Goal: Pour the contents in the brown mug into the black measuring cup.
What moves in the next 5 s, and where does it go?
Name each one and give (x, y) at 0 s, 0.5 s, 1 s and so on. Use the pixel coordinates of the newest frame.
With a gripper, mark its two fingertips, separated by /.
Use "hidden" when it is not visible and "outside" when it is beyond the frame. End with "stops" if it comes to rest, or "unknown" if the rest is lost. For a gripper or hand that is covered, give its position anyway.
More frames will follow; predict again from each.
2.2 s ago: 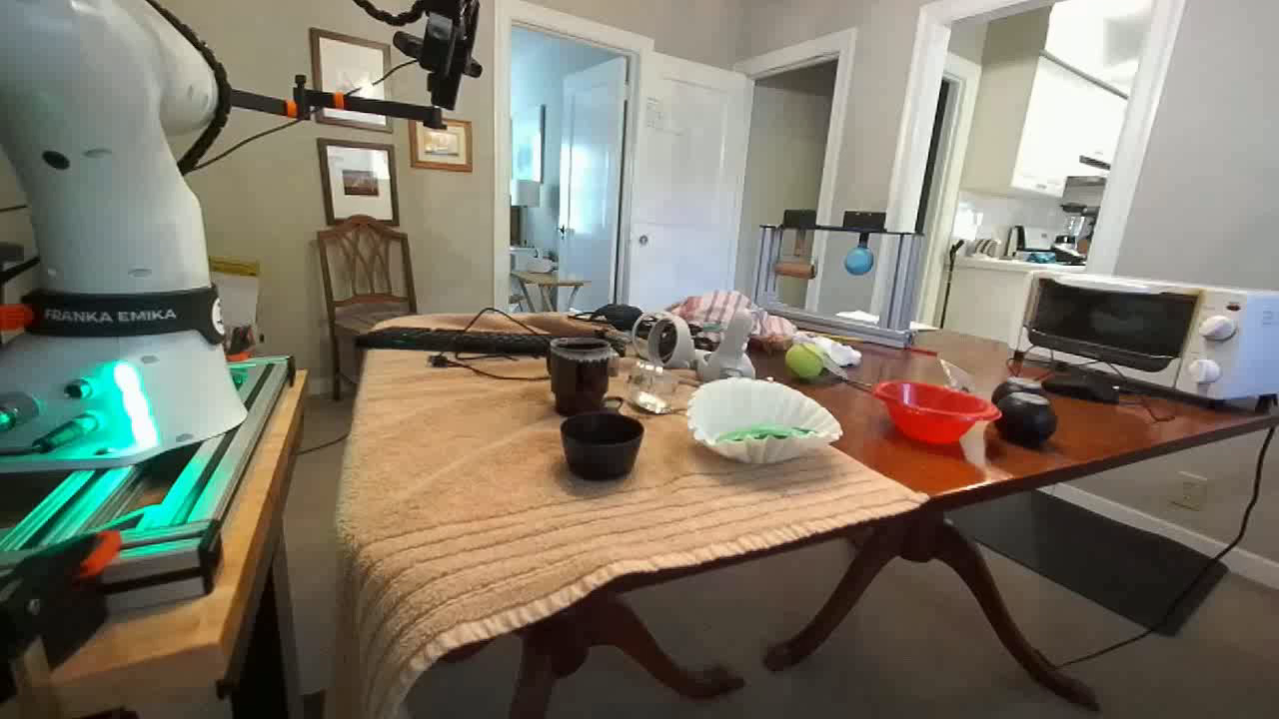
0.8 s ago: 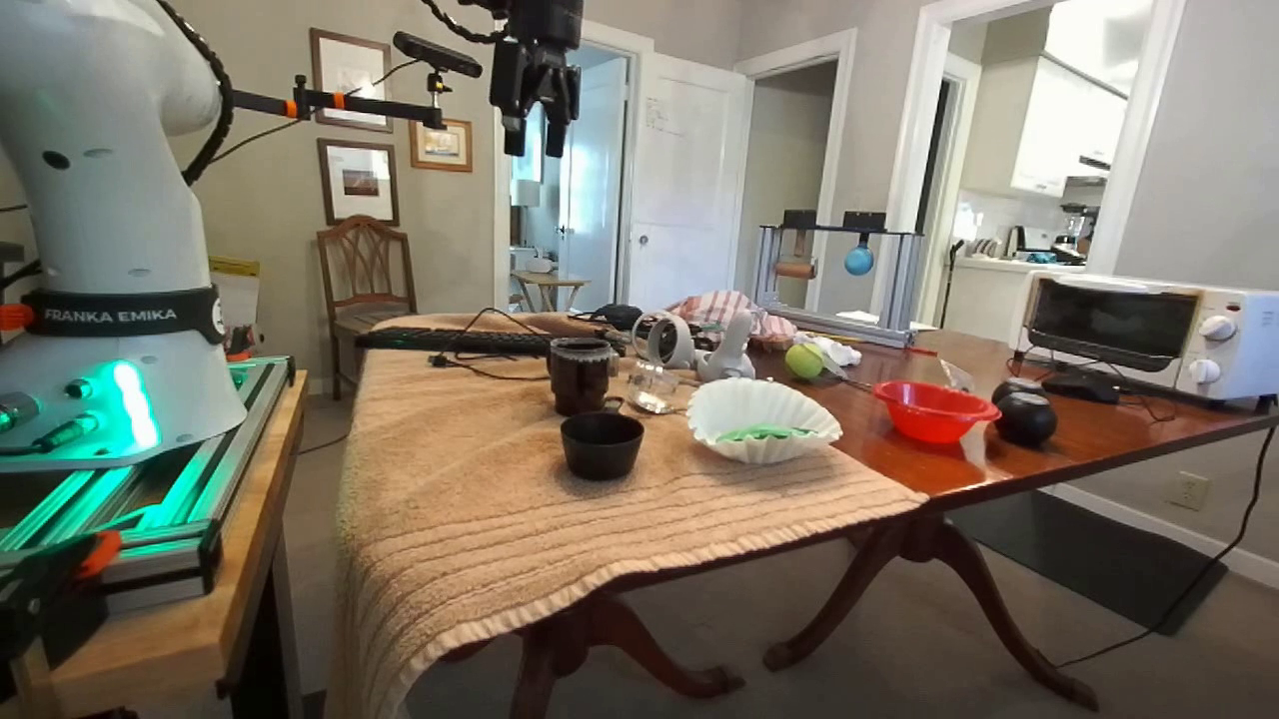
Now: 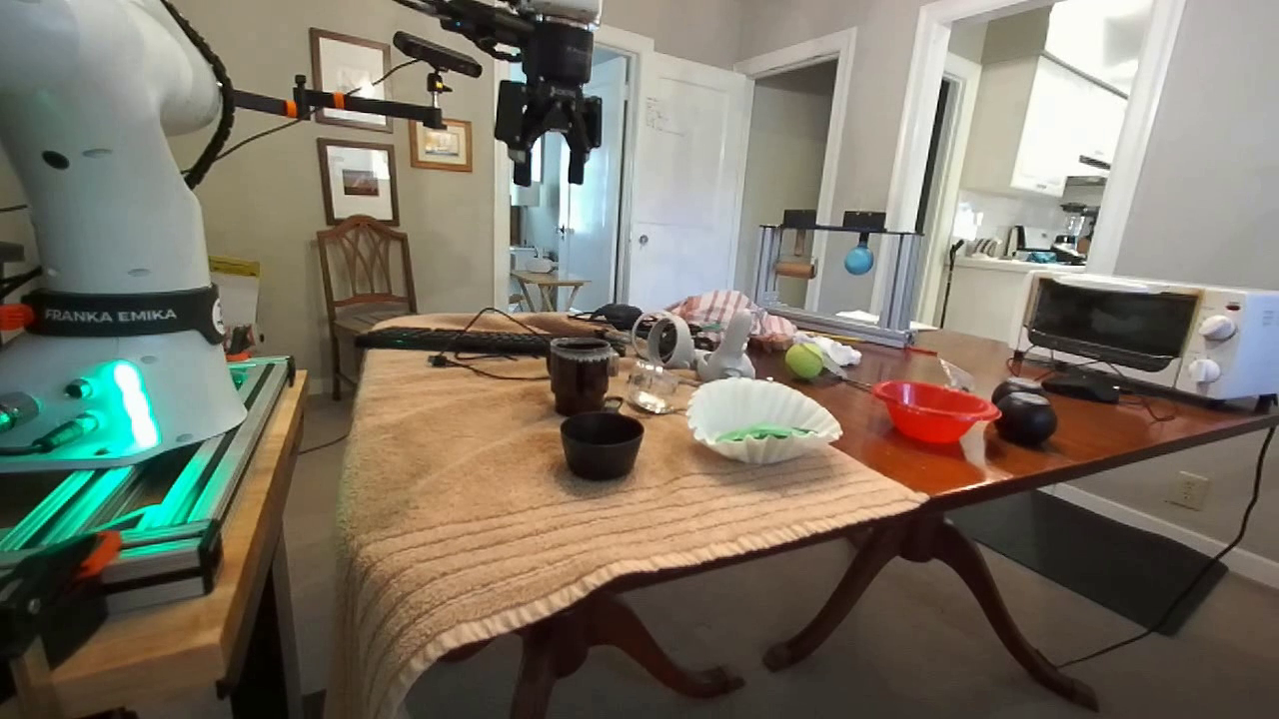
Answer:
brown mug: (580, 375) (580, 375) (580, 375) (580, 375) (580, 375) (580, 375) (580, 375) (580, 375) (579, 373) (578, 353) (579, 332)
gripper: (525, 185)/(572, 184) (506, 250)/(561, 250) (525, 300)/(578, 298) (531, 308)/(582, 306) (530, 321)/(583, 317) (513, 338)/(570, 339) (510, 347)/(567, 349) (525, 355)/(570, 356) (548, 357)/(564, 357) (551, 355)/(561, 355) (549, 312)/(557, 310)

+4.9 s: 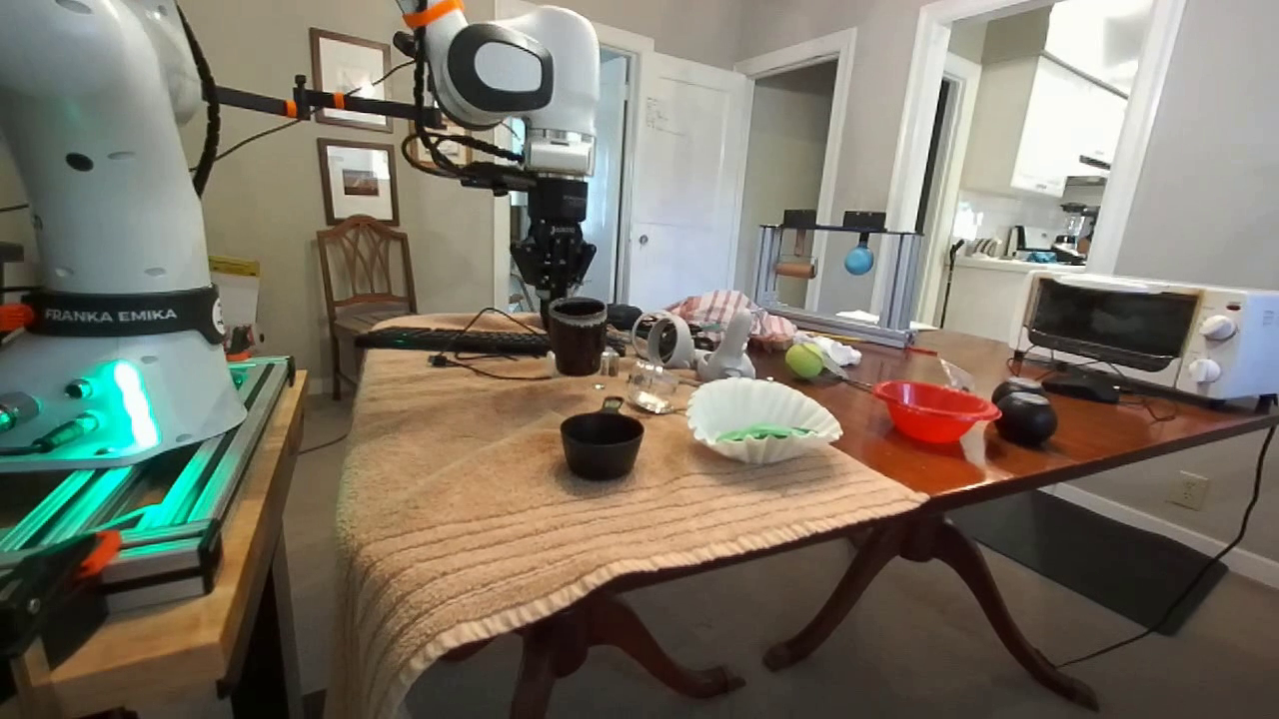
brown mug: (578, 336) (585, 307) (583, 302) (579, 308) (600, 311) (622, 315) (638, 321) (639, 333) (637, 345) (627, 352) (621, 347)
gripper: (549, 318)/(557, 317) (554, 284)/(563, 281) (555, 280)/(564, 277) (550, 285)/(560, 280) (569, 280)/(581, 275) (590, 284)/(602, 277) (612, 297)/(623, 290) (613, 312)/(622, 303) (604, 326)/(614, 318) (591, 337)/(601, 328) (581, 327)/(591, 318)

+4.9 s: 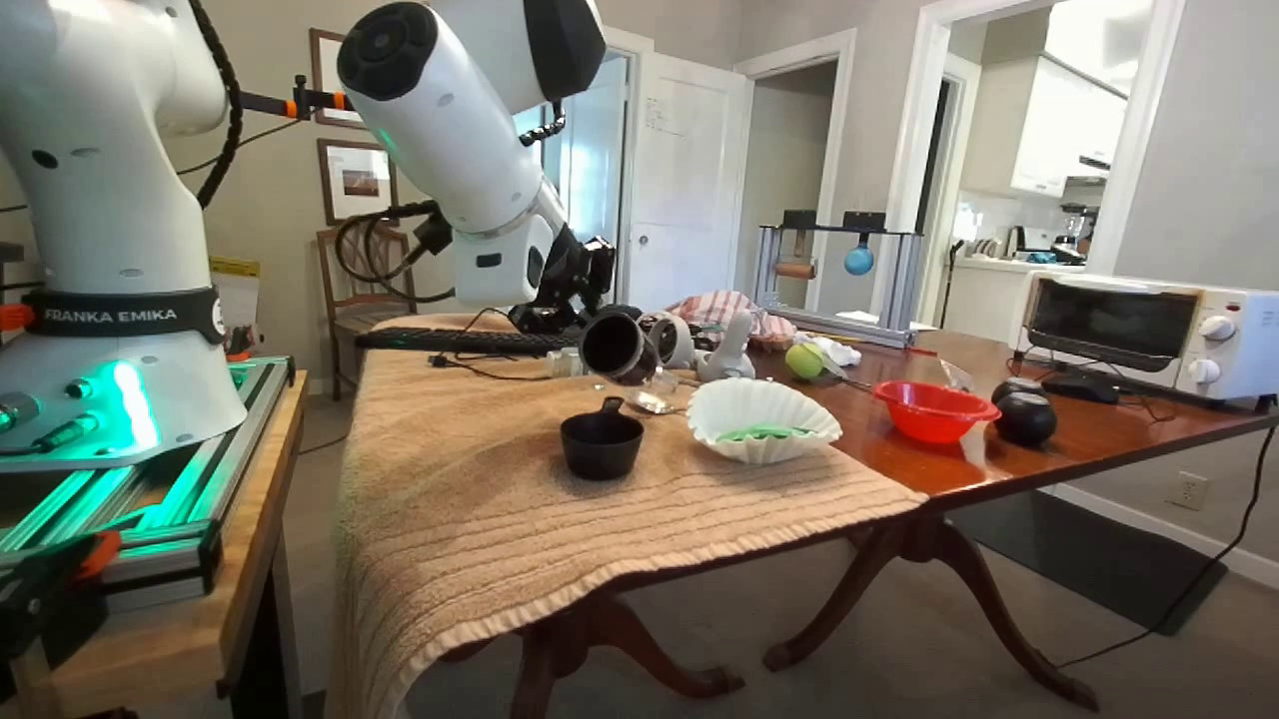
brown mug: (621, 347) (619, 344) (618, 342) (617, 342) (615, 337) (611, 325) (605, 327) (599, 332) (597, 332) stops
gripper: (584, 331)/(594, 321) (577, 321)/(587, 312) (578, 323)/(588, 312) (577, 323)/(588, 313) (574, 320)/(583, 309) (568, 304)/(577, 292) (561, 309)/(570, 297) (552, 313)/(561, 300) (548, 311)/(557, 298) (547, 313)/(556, 300) (541, 319)/(550, 305)

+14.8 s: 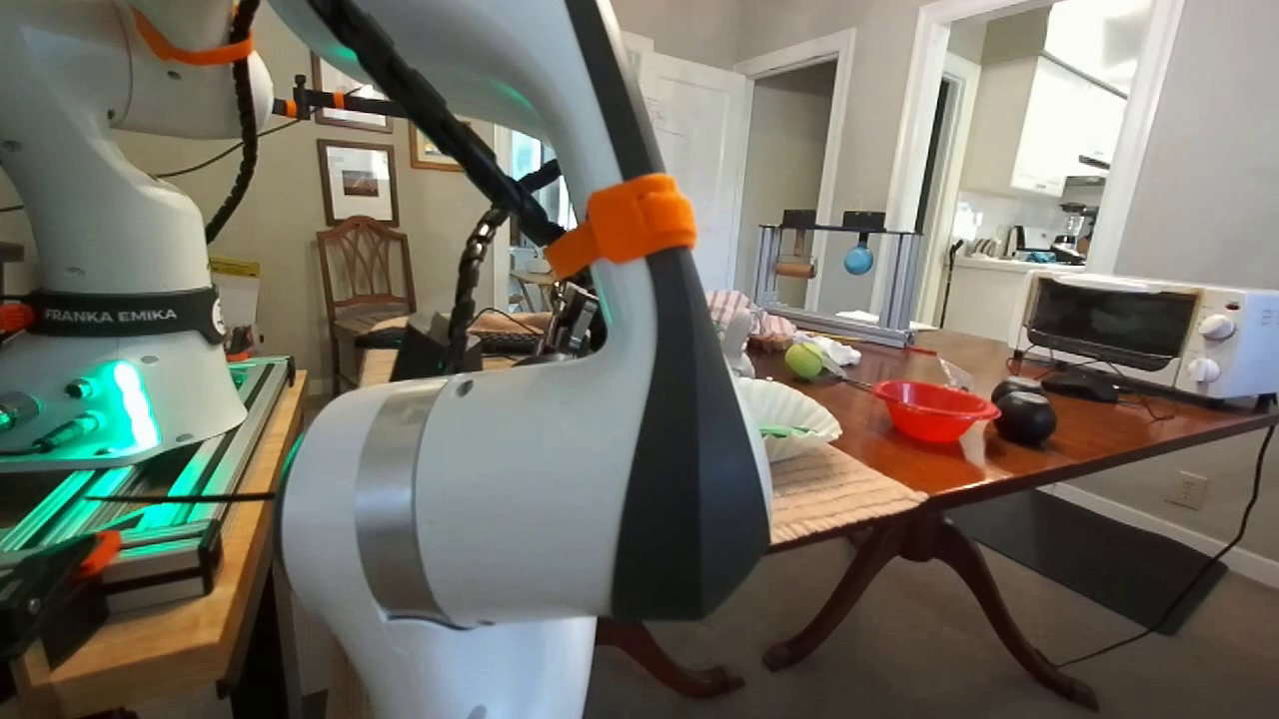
gripper: (563, 306)/(570, 293) (554, 303)/(560, 290) (546, 294)/(553, 281) (540, 284)/(546, 270) (536, 281)/(542, 268) (541, 287)/(547, 273) (545, 304)/(551, 289) (552, 300)/(558, 285) (566, 304)/(573, 288) (586, 298)/(596, 285) (577, 332)/(588, 322)

